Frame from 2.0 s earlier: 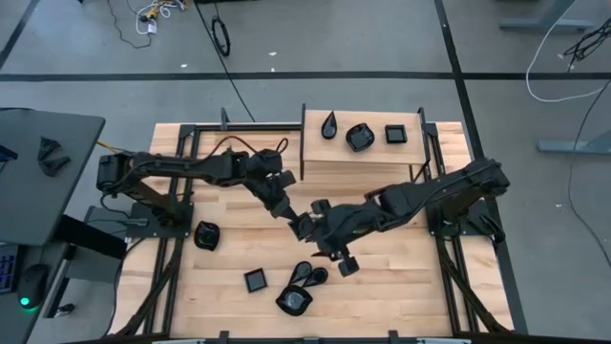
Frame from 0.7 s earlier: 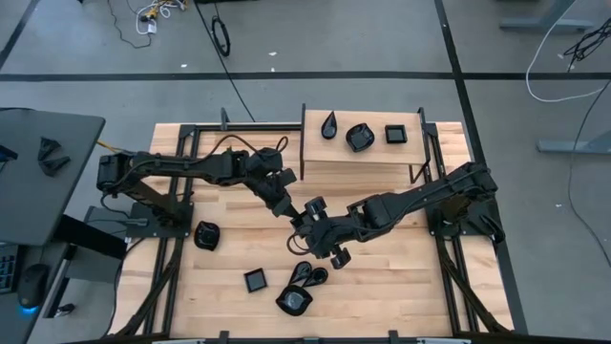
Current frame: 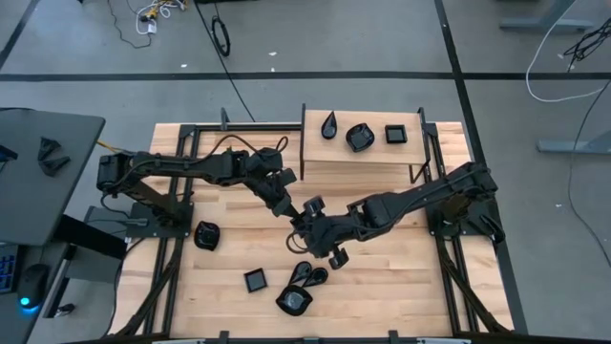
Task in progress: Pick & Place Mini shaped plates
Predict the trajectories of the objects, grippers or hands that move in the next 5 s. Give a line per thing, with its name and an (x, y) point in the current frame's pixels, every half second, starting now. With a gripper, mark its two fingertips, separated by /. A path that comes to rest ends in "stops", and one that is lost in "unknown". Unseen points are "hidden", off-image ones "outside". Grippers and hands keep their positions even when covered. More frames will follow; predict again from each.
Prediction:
small black square plate: (303, 225) (303, 225) (308, 231) (313, 238) (392, 151) (395, 137) stops
robot's left gripper: (300, 217)/(300, 218) (300, 217)/(300, 218) (300, 217)/(300, 217) (302, 204)/(304, 206) (313, 197)/(313, 200) (323, 167)/(323, 171) (322, 155)/(323, 158) (319, 145)/(321, 149) (318, 141)/(319, 144) (307, 158)/(309, 163) (250, 199)/(254, 203)
robot's right gripper: (307, 240)/(303, 232) (308, 236)/(307, 233) (309, 233)/(309, 233) (317, 244)/(317, 244) (389, 162)/(389, 162) (397, 136)/(397, 136) (395, 133)/(395, 132) (400, 142)/(399, 136) (389, 127)/(390, 125) (351, 145)/(351, 145) (331, 181)/(331, 181)

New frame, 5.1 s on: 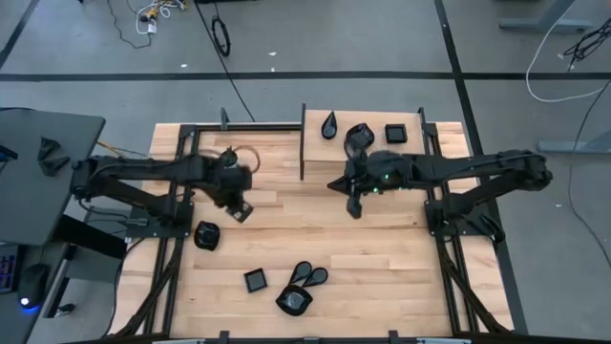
black leaf-shaped bowl: (206, 236) (206, 236) (206, 236) (206, 236) (240, 238) (269, 235) (269, 235) (269, 235) (268, 236) (268, 238) (278, 237)
robot's left gripper: (237, 205)/(242, 210) (209, 235)/(216, 239) (215, 232)/(216, 232) (213, 233)/(213, 233) (246, 235)/(246, 235) (264, 237)/(264, 237) (234, 231)/(235, 231) stops
robot's right gripper: (328, 186)/(328, 186) (312, 196)/(312, 196) (309, 200)/(309, 200) (309, 205)/(309, 205) (309, 205)/(309, 205) (312, 212)/(312, 212) (284, 237)/(284, 236) (279, 234)/(287, 229) (277, 234)/(284, 231) (277, 234)/(281, 232) (279, 234)/(279, 234)

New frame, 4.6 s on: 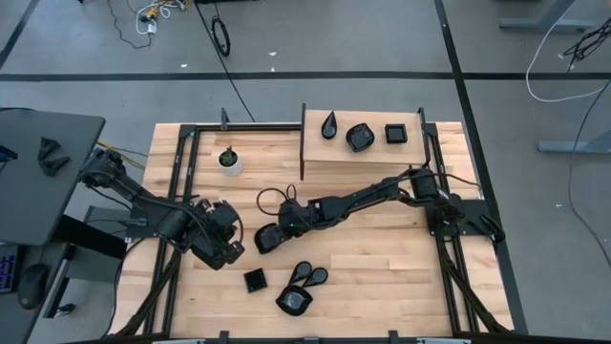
black leaf-shaped bowl: (268, 238) (280, 237) (318, 203) (362, 145) (361, 135) stops
robot's left gripper: (236, 229)/(236, 230) (236, 227)/(237, 228) (240, 224)/(240, 224) (246, 219)/(246, 220) (247, 218)/(248, 219) (248, 219)/(248, 219) (249, 215)/(250, 216) (249, 216)/(250, 216) (245, 230)/(245, 230) (237, 269)/(241, 271) (239, 289)/(247, 289)
robot's right gripper: (278, 233)/(281, 232) (279, 234)/(279, 234) (325, 199)/(325, 199) (379, 129)/(379, 129) (370, 127)/(370, 127) (366, 130)/(373, 127) (333, 155)/(340, 150) (320, 239)/(323, 231) (357, 280)/(360, 272) (363, 284)/(367, 276) (359, 281)/(362, 274)

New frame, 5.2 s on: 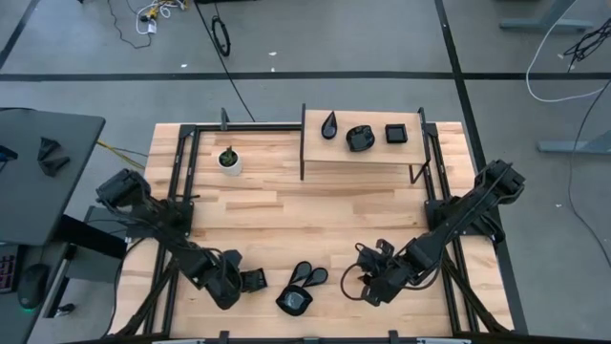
small black square plate: (256, 280) (264, 277) (307, 272) (316, 263) (325, 253) (328, 257) (332, 261) (336, 266) (384, 187) (399, 145) (397, 137)
robot's left gripper: (246, 287)/(252, 287) (256, 282)/(257, 282) (297, 275)/(297, 275) (316, 251)/(317, 252) (316, 253)/(317, 254) (317, 252)/(318, 252) (320, 250)/(321, 250) (322, 235)/(326, 236) (321, 241)/(325, 244) stops
robot's right gripper: (358, 279)/(361, 271) (360, 278)/(362, 270) (362, 291)/(357, 281) (339, 273)/(335, 264) (334, 266)/(330, 259) (333, 261)/(332, 260) (334, 264)/(334, 264) (341, 275)/(341, 275) (393, 195)/(393, 195) (393, 137)/(393, 137) (394, 139)/(394, 139)

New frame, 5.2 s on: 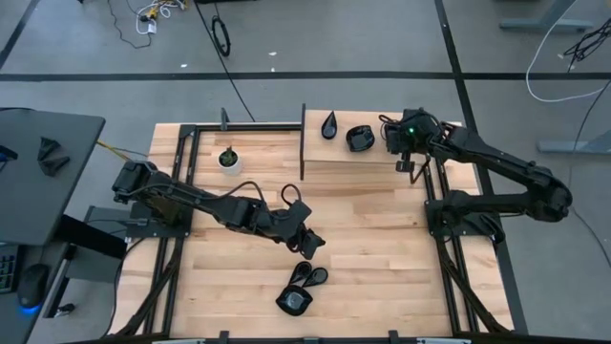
robot's left gripper: (322, 240)/(325, 243) (322, 240)/(325, 243) (322, 239)/(325, 242) (322, 237)/(326, 240) (322, 238)/(326, 241) (322, 239)/(325, 242) (285, 286)/(287, 291) (272, 287)/(277, 295) (275, 287)/(280, 294) (284, 294)/(289, 300) (292, 304)/(292, 305)
robot's right gripper: (392, 139)/(392, 138) (396, 137)/(397, 131) (398, 137)/(402, 131) (412, 128)/(412, 128) (407, 140)/(407, 140) (406, 153)/(406, 153) (373, 202)/(373, 202) (356, 259)/(356, 259) (350, 264)/(350, 264) stops

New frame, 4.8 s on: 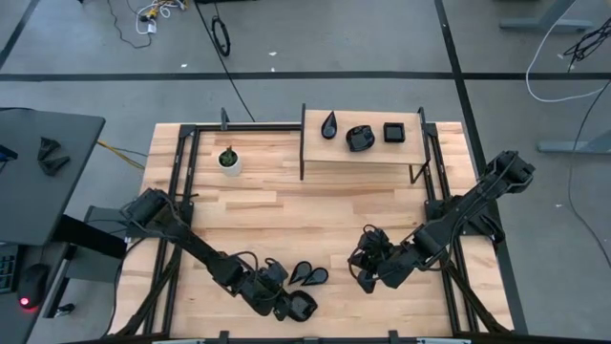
black leaf-shaped bowl: (300, 306) (309, 300) (334, 241) (332, 214) (332, 215) (332, 217) (353, 230) (362, 170) (362, 139) stops
robot's left gripper: (291, 299)/(292, 301) (299, 298)/(299, 298) (325, 233)/(325, 233) (321, 211)/(321, 211) (320, 211)/(321, 211) (321, 213)/(323, 213) (320, 216)/(327, 221) (310, 235)/(317, 242) stops
robot's right gripper: (348, 262)/(349, 262) (351, 258)/(352, 257) (362, 233)/(363, 229) (346, 230)/(354, 223) (343, 215)/(346, 213) (344, 213)/(344, 213) (357, 222)/(357, 222) (377, 168)/(377, 168) (374, 131)/(374, 131) (371, 133)/(373, 132) (367, 134)/(373, 132)

